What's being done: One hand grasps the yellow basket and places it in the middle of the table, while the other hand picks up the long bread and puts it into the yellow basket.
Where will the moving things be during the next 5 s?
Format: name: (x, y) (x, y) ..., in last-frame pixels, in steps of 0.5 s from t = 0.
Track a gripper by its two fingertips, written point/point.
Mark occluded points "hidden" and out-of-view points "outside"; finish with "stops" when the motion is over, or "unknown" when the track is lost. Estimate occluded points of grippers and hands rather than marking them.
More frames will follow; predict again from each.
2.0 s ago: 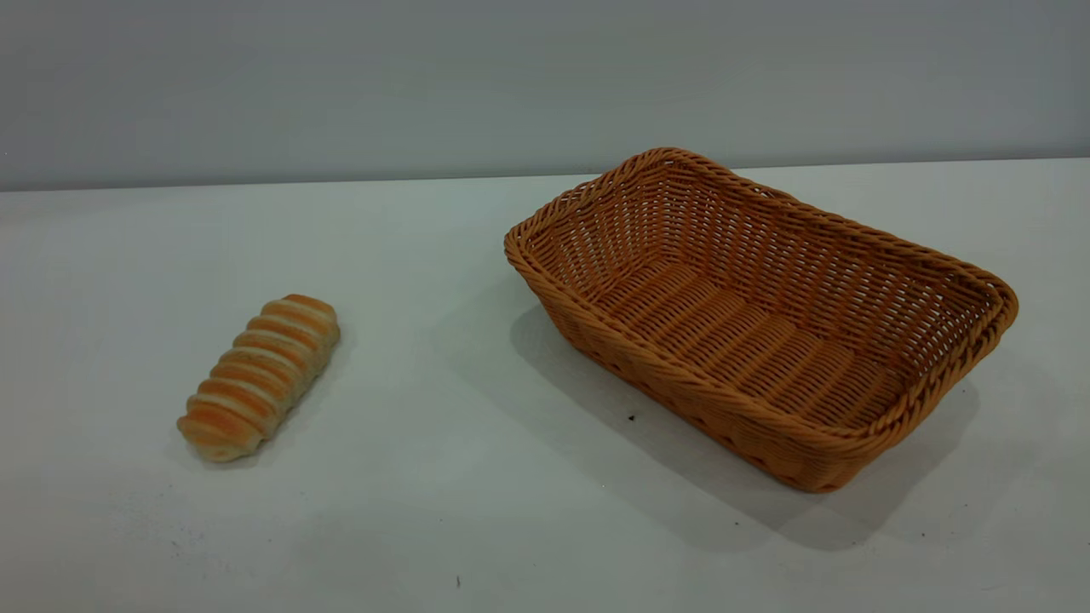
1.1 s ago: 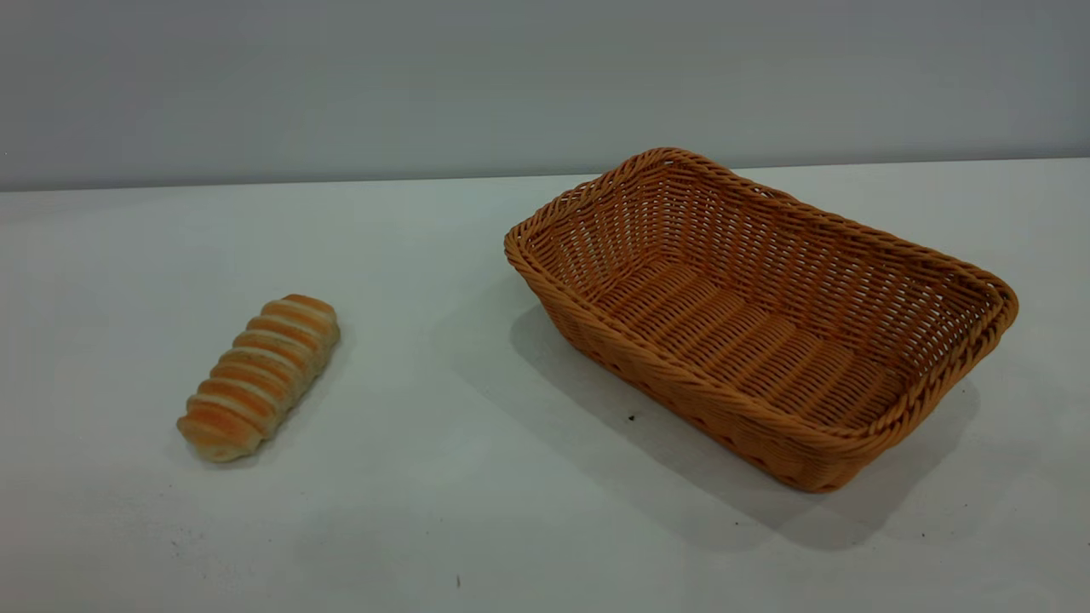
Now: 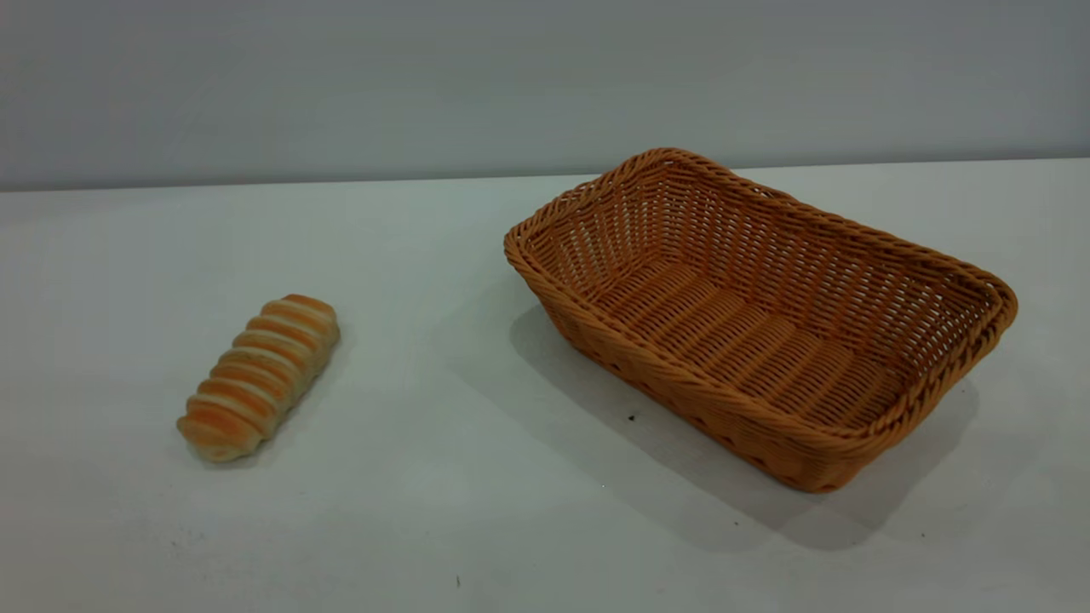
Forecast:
woven wicker basket: (760, 317) (760, 317) (760, 317) (739, 307) (687, 304) (558, 330) (541, 370) stops
robot's left gripper: outside outside outside outside outside outside outside outside outside (170, 345)/(229, 346) (199, 410)/(251, 419)
robot's right gripper: outside outside (955, 305)/(1034, 339) (878, 342)/(944, 378) (871, 334)/(881, 340) (740, 313)/(750, 317) (714, 314)/(762, 336) (911, 233)/(972, 253) outside outside outside

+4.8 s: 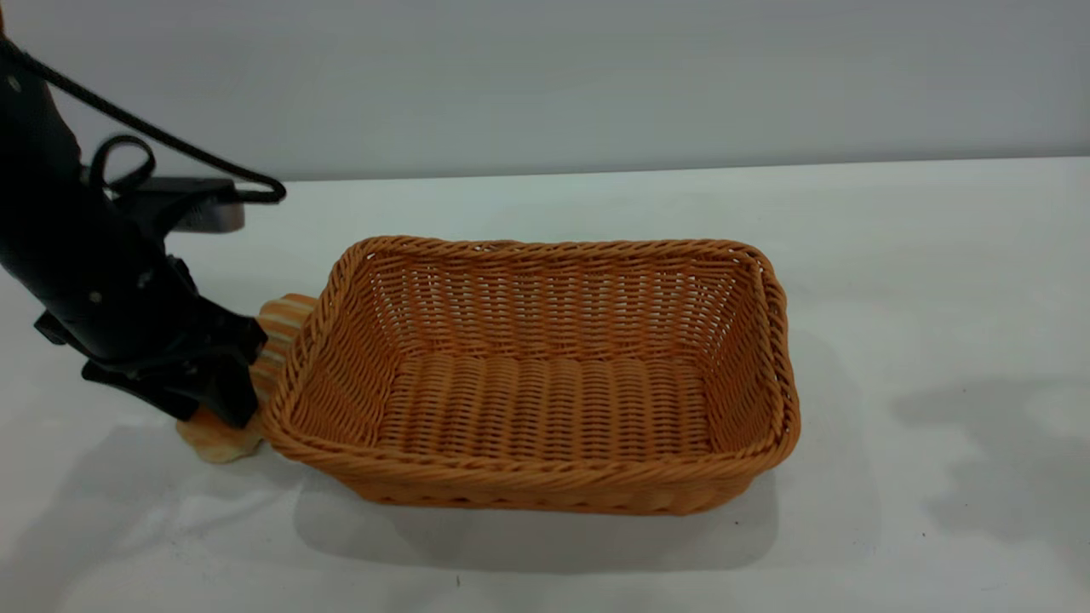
long striped bread: (261, 376) (258, 376) (244, 259) (346, 202) (452, 299) (470, 404) stops
robot's left gripper: (195, 404)/(249, 412) (207, 421)/(240, 428) (140, 302)/(146, 302) (315, 254)/(321, 255) (347, 290)/(393, 310) outside outside outside outside outside outside

